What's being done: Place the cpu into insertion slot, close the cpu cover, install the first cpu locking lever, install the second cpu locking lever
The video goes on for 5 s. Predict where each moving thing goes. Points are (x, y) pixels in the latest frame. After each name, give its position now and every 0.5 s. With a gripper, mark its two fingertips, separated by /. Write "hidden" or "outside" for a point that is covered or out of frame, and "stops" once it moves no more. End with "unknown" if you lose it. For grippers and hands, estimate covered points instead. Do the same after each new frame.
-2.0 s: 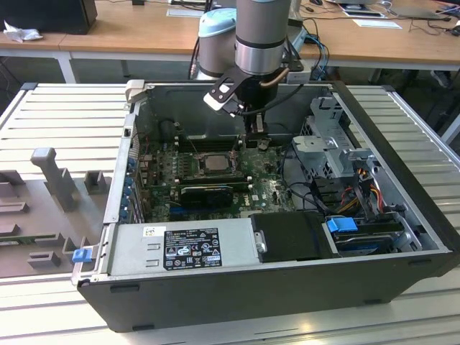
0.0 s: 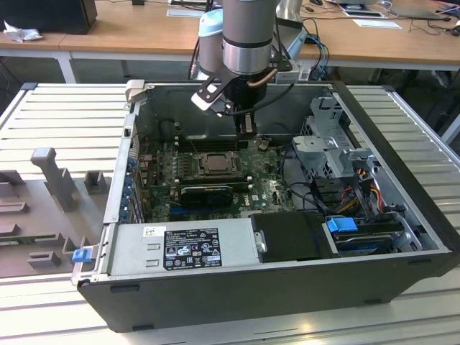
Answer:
gripper: (242, 147)/(242, 147) (239, 147)/(239, 147) (239, 147)/(239, 147) (238, 147)/(238, 147) (237, 147)/(237, 147) (236, 147)/(235, 147) (234, 147)/(234, 147) (233, 147)/(233, 147) (229, 148)/(229, 148) (226, 151)/(226, 151) (222, 152)/(222, 152)

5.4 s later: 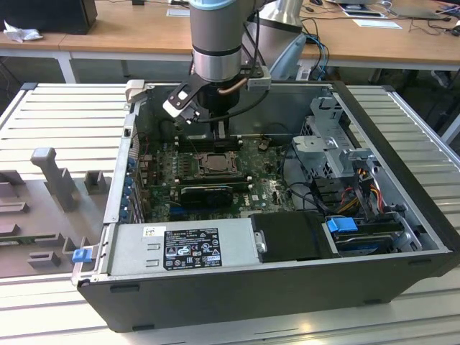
gripper: (220, 152)/(220, 152) (218, 152)/(218, 152) (216, 152)/(216, 152) (216, 151)/(216, 151) (216, 150)/(216, 150) (216, 149)/(216, 149) (216, 147)/(216, 147) (216, 145)/(216, 145) (217, 143)/(216, 142) (217, 141)/(217, 140) (217, 136)/(217, 136)

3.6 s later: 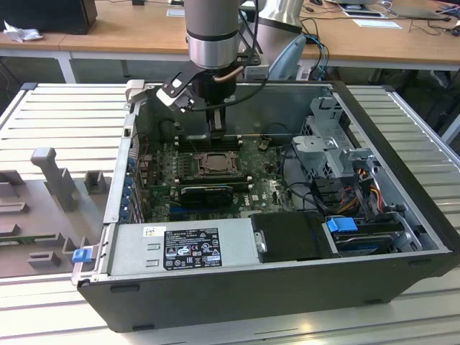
gripper: (216, 145)/(216, 145) (217, 142)/(216, 142) (217, 140)/(217, 140) (217, 136)/(217, 135) (217, 132)/(217, 132) (217, 129)/(217, 128) stops

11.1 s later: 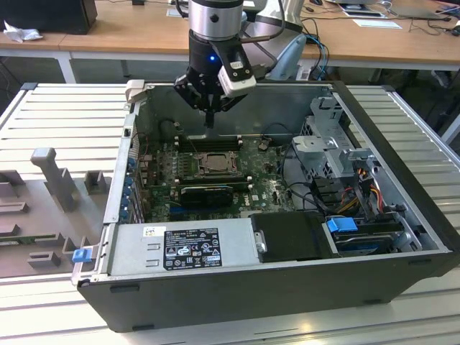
gripper: (210, 126)/(209, 126) (209, 126)/(209, 126) (209, 126)/(209, 126) (209, 126)/(208, 126) (209, 126)/(208, 127) (207, 127)/(207, 127) (205, 128)/(205, 129) (205, 129)/(205, 129) (200, 130)/(199, 130) (194, 135)/(194, 135) (183, 139)/(183, 139)

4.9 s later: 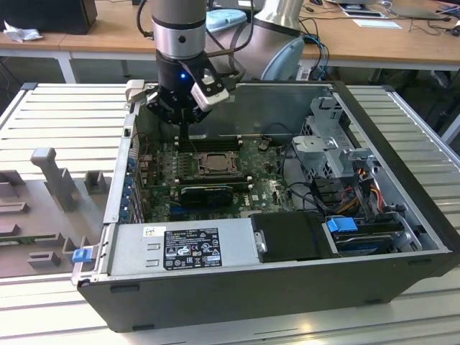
metal CPU locking lever: (193, 145) (193, 145) (193, 145) (193, 145) (194, 145) (198, 145) (203, 145) (208, 146) (213, 147) stops
gripper: (185, 138)/(184, 138) (180, 141)/(180, 141) (180, 139)/(179, 139) (181, 137)/(181, 137) (185, 137)/(185, 137) (188, 137)/(188, 137) (193, 137)/(192, 137) (197, 137)/(197, 137) (202, 137)/(201, 137) (206, 138)/(206, 138) (212, 138)/(212, 138)

